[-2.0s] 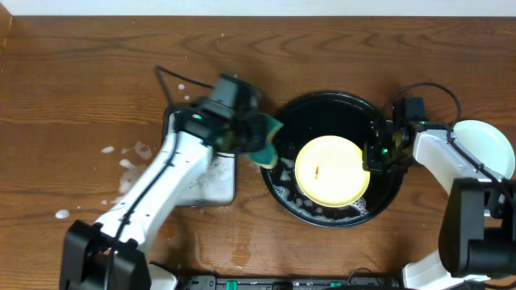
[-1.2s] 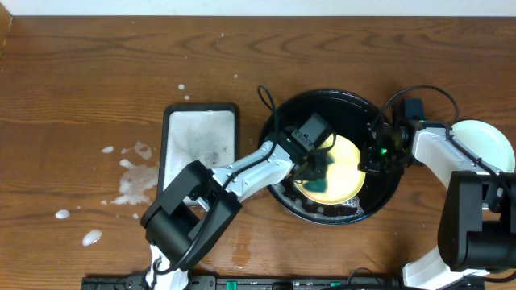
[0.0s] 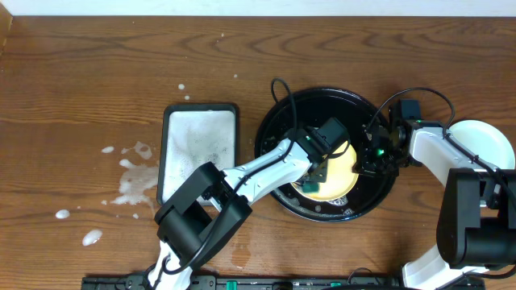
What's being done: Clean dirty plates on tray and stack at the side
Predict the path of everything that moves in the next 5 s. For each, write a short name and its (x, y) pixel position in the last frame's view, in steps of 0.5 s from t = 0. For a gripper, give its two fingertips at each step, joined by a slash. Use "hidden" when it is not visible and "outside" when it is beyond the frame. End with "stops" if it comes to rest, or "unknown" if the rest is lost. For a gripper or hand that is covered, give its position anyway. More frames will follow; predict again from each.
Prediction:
green and yellow sponge: (313, 172) (316, 153) (339, 163) (304, 165) (268, 151) (207, 157) stops
yellow plate: (323, 166) (322, 163) (322, 163) (322, 165) (336, 160) (343, 155) (338, 154) (337, 146) (338, 143) stops
robot's left gripper: (307, 175)/(309, 175) (298, 147)/(300, 147) (339, 160)/(341, 160) (293, 164)/(295, 164) (260, 139)/(265, 139) (186, 146)/(201, 144) (181, 146)/(209, 141) (176, 146)/(211, 141) stops
robot's right gripper: (356, 171)/(356, 171) (355, 172)/(355, 172) (355, 172)/(355, 172) (355, 172)/(355, 172) (374, 162)/(374, 162) (384, 153)/(384, 153) (373, 151)/(373, 151) (374, 148)/(374, 148) stops

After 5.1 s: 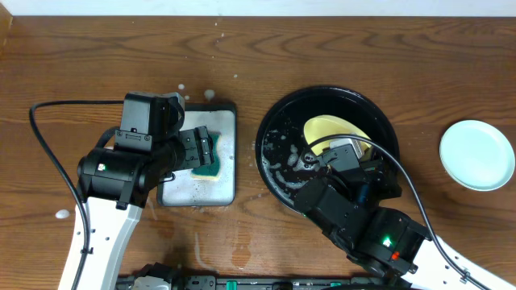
yellow plate: (338, 142) (379, 134) (470, 133) (478, 154) stops
robot's left gripper: (176, 146)/(211, 141) (176, 146)/(211, 141) (176, 146)/(211, 141) (176, 146)/(212, 141) (176, 146)/(212, 141) (176, 146)/(212, 141) (176, 146)/(212, 141) (176, 146)/(212, 141) (174, 144)/(210, 140) (147, 146)/(184, 146) (152, 167)/(186, 166)
robot's right gripper: (375, 147)/(375, 147) (407, 142)/(407, 142) (497, 161)/(497, 161) (494, 155)/(500, 173) (385, 118)/(414, 119) (367, 164)/(407, 151) (369, 174)/(412, 165) (367, 170)/(409, 161) stops

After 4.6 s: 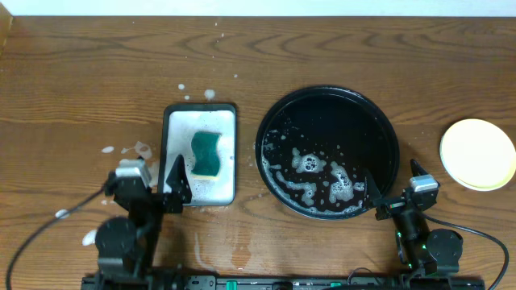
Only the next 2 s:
robot's left gripper: (143, 156)/(180, 155) (154, 166)/(188, 165) stops

